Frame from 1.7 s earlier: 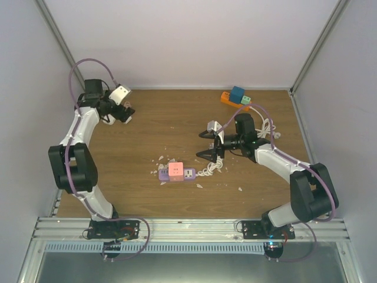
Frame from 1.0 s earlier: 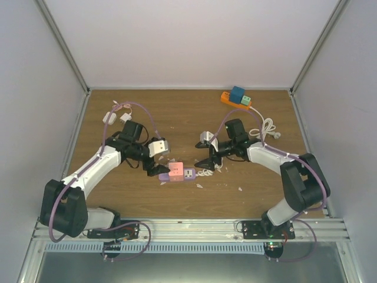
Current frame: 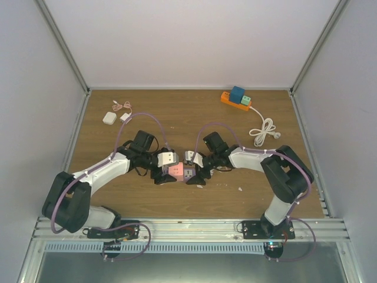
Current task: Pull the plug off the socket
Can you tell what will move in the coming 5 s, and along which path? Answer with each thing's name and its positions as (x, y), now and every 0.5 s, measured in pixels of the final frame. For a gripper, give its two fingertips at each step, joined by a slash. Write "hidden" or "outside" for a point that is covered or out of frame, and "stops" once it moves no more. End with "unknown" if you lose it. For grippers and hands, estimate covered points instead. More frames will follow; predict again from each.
pink cube adapter: (176, 172) (176, 172) (176, 172) (176, 172) (177, 173) (174, 173) (173, 175) (171, 173) (170, 170) (163, 158) (146, 132)
robot's left gripper: (175, 161)/(176, 180) (177, 164)/(177, 180) (176, 165)/(177, 181) (176, 166)/(177, 182) (177, 167)/(178, 181) (175, 168)/(176, 180) (173, 169)/(174, 183) (171, 167)/(173, 180) (170, 164)/(172, 178) (164, 157)/(167, 171) (143, 120)/(148, 135)
robot's right gripper: (187, 183)/(186, 165) (186, 181)/(185, 164) (185, 181)/(184, 167) (185, 181)/(184, 171) stops

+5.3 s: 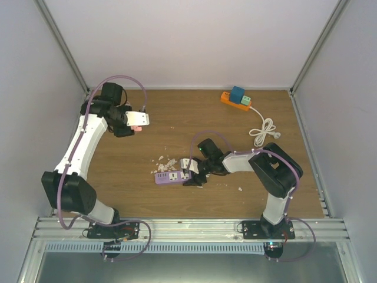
pink cube adapter: (134, 123) (112, 126) (105, 128) (104, 130) stops
purple power strip: (173, 177) (173, 177) (173, 177) (173, 177) (173, 177) (173, 177) (173, 177) (173, 177) (172, 173) (171, 172) (177, 168)
robot's left gripper: (131, 118)/(133, 132) (110, 119)/(108, 133) (104, 122)/(101, 134) (107, 124)/(103, 135) (105, 126)/(101, 137) (105, 123)/(100, 139) (106, 104)/(107, 125) (113, 86)/(127, 107) (122, 95)/(140, 111) (128, 100)/(144, 116) (130, 103)/(145, 118)
robot's right gripper: (184, 185)/(182, 171) (184, 185)/(183, 171) (184, 184)/(183, 171) (184, 183)/(182, 170) (184, 183)/(183, 170) (184, 183)/(183, 170) (184, 185)/(183, 169) (181, 182)/(179, 165) (176, 177)/(175, 166) (180, 176)/(179, 164) (184, 175)/(183, 165)

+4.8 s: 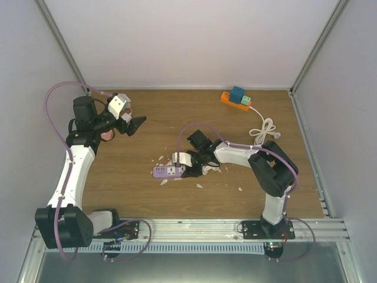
purple power strip: (171, 172) (190, 160) (220, 158) (247, 160) (260, 167) (261, 154) (256, 156) stops
orange power strip: (236, 101) (236, 101) (236, 101) (236, 101) (236, 101) (236, 101) (236, 101) (236, 101) (235, 101) (233, 100) (225, 100)
blue cube adapter: (237, 95) (237, 95) (237, 95) (237, 95) (237, 95) (237, 95) (237, 95) (237, 95) (237, 95) (234, 93) (226, 92)
small green plug: (246, 100) (246, 100) (246, 100) (246, 100) (246, 100) (246, 100) (246, 100) (246, 100) (246, 100) (243, 98) (230, 98)
robot's left gripper: (130, 102)/(145, 117) (132, 105)/(146, 121) (135, 107)/(149, 122) (136, 106)/(150, 122) (138, 106)/(151, 121) (139, 107)/(152, 122) stops
robot's right gripper: (182, 176)/(182, 166) (199, 167)/(200, 158) (228, 165)/(231, 157) (255, 169)/(261, 162) (268, 179)/(274, 172) (269, 162)/(274, 154) (261, 164)/(267, 152) (268, 131)/(277, 120) (264, 139)/(273, 131) (254, 138)/(260, 133) (232, 136)/(237, 131)

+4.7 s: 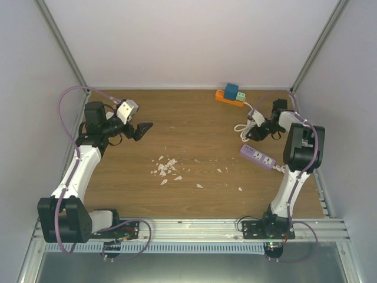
orange power strip: (230, 98) (220, 101) (208, 114) (202, 129) (205, 136) (209, 140) (213, 144) (214, 146) (212, 147) (195, 158) (177, 172)
blue cube adapter: (231, 91) (222, 93) (210, 106) (202, 122) (205, 129) (209, 134) (213, 138) (214, 140) (212, 142) (195, 153) (176, 168)
small green plug: (240, 97) (222, 100) (204, 114) (199, 131) (208, 140) (214, 144) (220, 148) (222, 150) (220, 151) (205, 159) (188, 171)
robot's left gripper: (138, 109)/(152, 124) (138, 110)/(152, 125) (138, 111)/(152, 126) (138, 111)/(152, 126) (138, 111)/(152, 127) (138, 111)/(152, 127) (139, 112)/(152, 127) (136, 111)/(151, 125) (136, 111)/(151, 125) (135, 113)/(150, 128) (146, 126)/(155, 146)
robot's right gripper: (246, 137)/(251, 131) (215, 141)/(218, 135) (197, 166)/(198, 158) (216, 188)/(216, 181) (250, 188)/(251, 181) (275, 187)/(277, 178) (257, 157)/(261, 142) (223, 154)/(229, 140) (219, 157)/(224, 147) (208, 164)/(210, 154) (185, 180)/(184, 170)

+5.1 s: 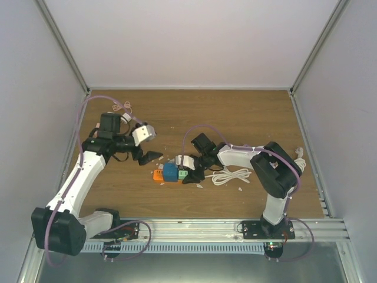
small green plug: (183, 175) (184, 175) (184, 175) (184, 175) (184, 175) (184, 175) (184, 174) (184, 171) (175, 159) (150, 139) (135, 135)
robot's left gripper: (155, 134)/(162, 155) (182, 160)/(181, 182) (187, 170)/(185, 187) (185, 171)/(184, 183) (186, 171)/(186, 178) (185, 170)/(184, 180) (185, 172)/(185, 178) (186, 168)/(186, 174) (176, 153)/(176, 159) (145, 134)/(148, 138) (131, 131)/(134, 133)
robot's right gripper: (183, 183)/(182, 171) (190, 179)/(189, 164) (191, 178)/(189, 164) (195, 170)/(195, 157) stops

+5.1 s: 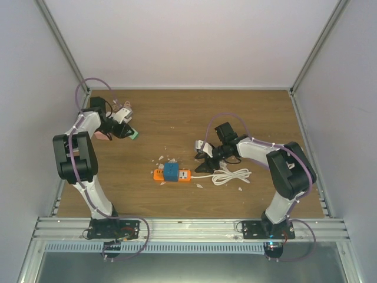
robot's left gripper: (130, 131)/(133, 133) (128, 130)/(132, 132) (123, 127)/(131, 131) (132, 125)/(142, 138) (157, 151)/(161, 170) (166, 159)/(166, 181) (170, 160)/(170, 182) (172, 163)/(171, 183) (172, 165)/(172, 178) stops
robot's right gripper: (196, 171)/(196, 158) (196, 171)/(196, 158) (196, 171)/(196, 159) (194, 176)/(194, 162) (187, 182)/(187, 165) (183, 186)/(183, 170) (182, 186)/(183, 170) (181, 182)/(181, 170) stops

